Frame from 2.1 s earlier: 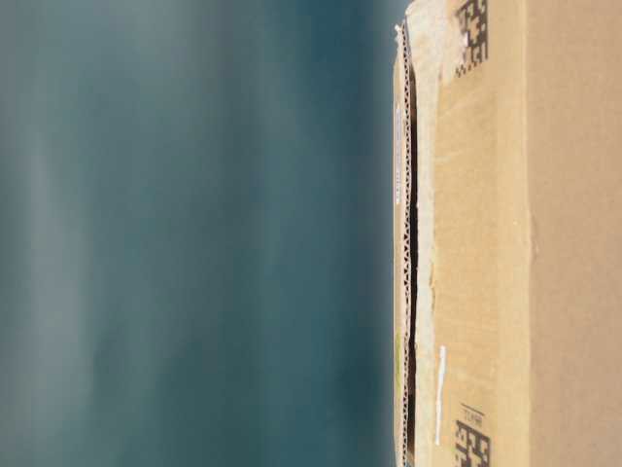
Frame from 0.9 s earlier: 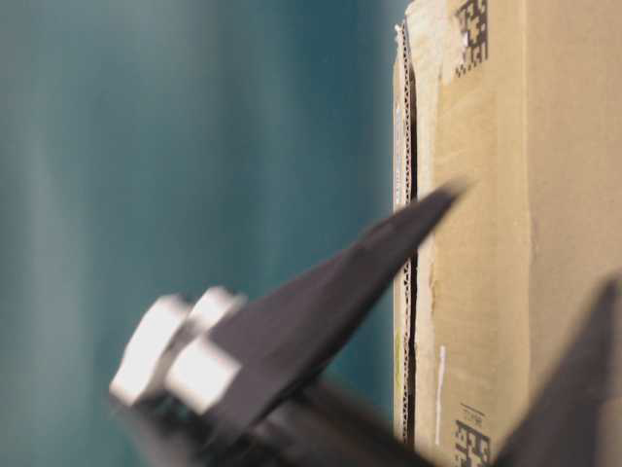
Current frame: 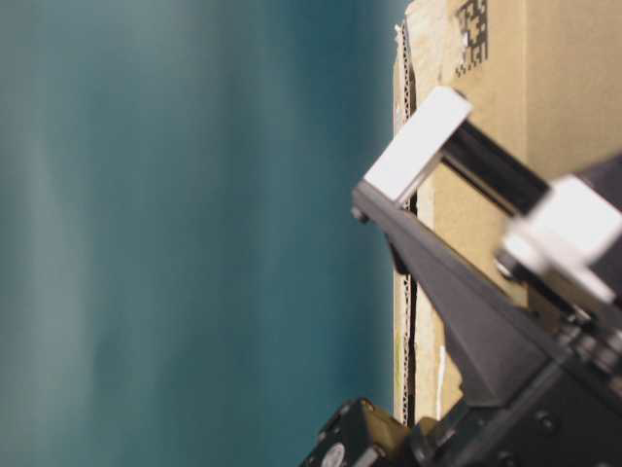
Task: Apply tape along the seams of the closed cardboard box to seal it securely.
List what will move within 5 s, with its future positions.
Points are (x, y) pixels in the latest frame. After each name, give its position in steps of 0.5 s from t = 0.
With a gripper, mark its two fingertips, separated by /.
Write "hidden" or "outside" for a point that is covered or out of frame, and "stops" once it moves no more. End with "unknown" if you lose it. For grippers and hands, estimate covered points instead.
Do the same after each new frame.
strip of tan tape: hidden hidden (280, 60) (274, 196) (368, 249) (398, 255) (406, 256) (408, 255) (409, 254) (410, 254) (419, 260)
left gripper: outside (620, 47)/(620, 78) (204, 118)/(232, 138) (211, 250)/(229, 261) (321, 296)/(335, 305) (370, 306)/(382, 318) (400, 312)/(408, 328) (405, 314)/(415, 319) (405, 318)/(416, 325) (406, 318)/(416, 325) (407, 320)/(421, 323)
right gripper: outside outside outside outside outside outside (128, 44)/(137, 42) (154, 155)/(164, 152) (232, 245)/(243, 240) (364, 273)/(375, 269) (406, 279)/(416, 275)

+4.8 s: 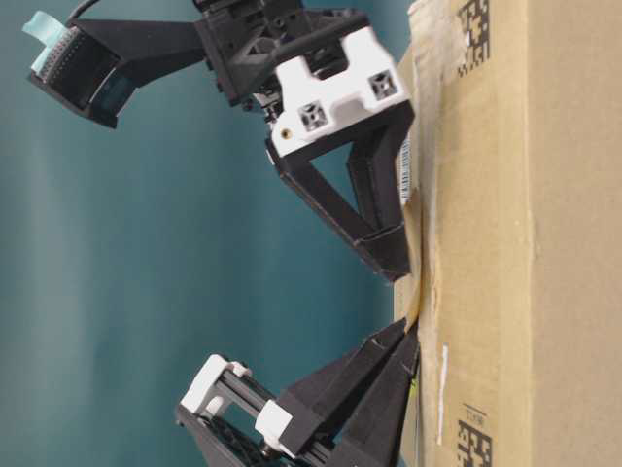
strip of tan tape: (413, 256) (428, 266) (431, 268) (435, 270) (437, 273) (438, 274) (439, 276) (440, 280) (439, 280) (438, 280) (418, 282)
left gripper: (406, 318)/(417, 325) (408, 323)/(428, 321) (412, 327)/(432, 324) (398, 297)/(437, 326) (397, 286)/(440, 331) (405, 287)/(440, 339) (413, 289)/(440, 346) (416, 299)/(441, 356) (339, 281)/(378, 323) (263, 263)/(314, 289) (297, 276)/(334, 290)
right gripper: (395, 280)/(404, 275) (425, 278)/(435, 273) (428, 275)/(438, 271) (431, 273)/(442, 268) (433, 272)/(444, 267) (434, 271)/(444, 266) (434, 270)/(445, 266) (434, 270)/(445, 266) (432, 270)/(443, 266) (429, 270)/(440, 265) (335, 261)/(346, 257)

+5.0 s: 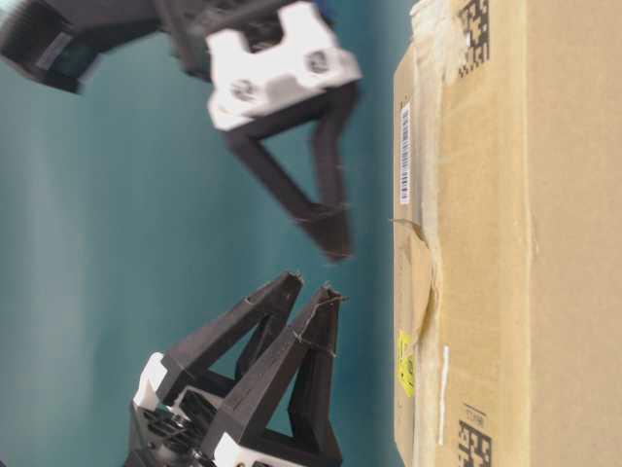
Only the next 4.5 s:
strip of tan tape: (418, 282) (417, 284) (427, 282) (437, 280) (443, 281) (443, 284) (448, 283) (440, 283) (431, 283) (424, 283)
left gripper: (296, 276)/(334, 290) (334, 284)/(346, 291) (371, 297)/(381, 304) (408, 311)/(417, 317) (429, 309)/(438, 314) (429, 286)/(439, 291) (440, 282)/(451, 288) outside outside outside
right gripper: (335, 261)/(346, 257) (347, 267)/(358, 262) (378, 267)/(387, 263) (409, 268)/(417, 264) (426, 269)/(434, 266) (424, 274)/(433, 270) (434, 286)/(445, 282) (354, 212)/(365, 207) (269, 134)/(280, 129) (195, 66)/(206, 61)

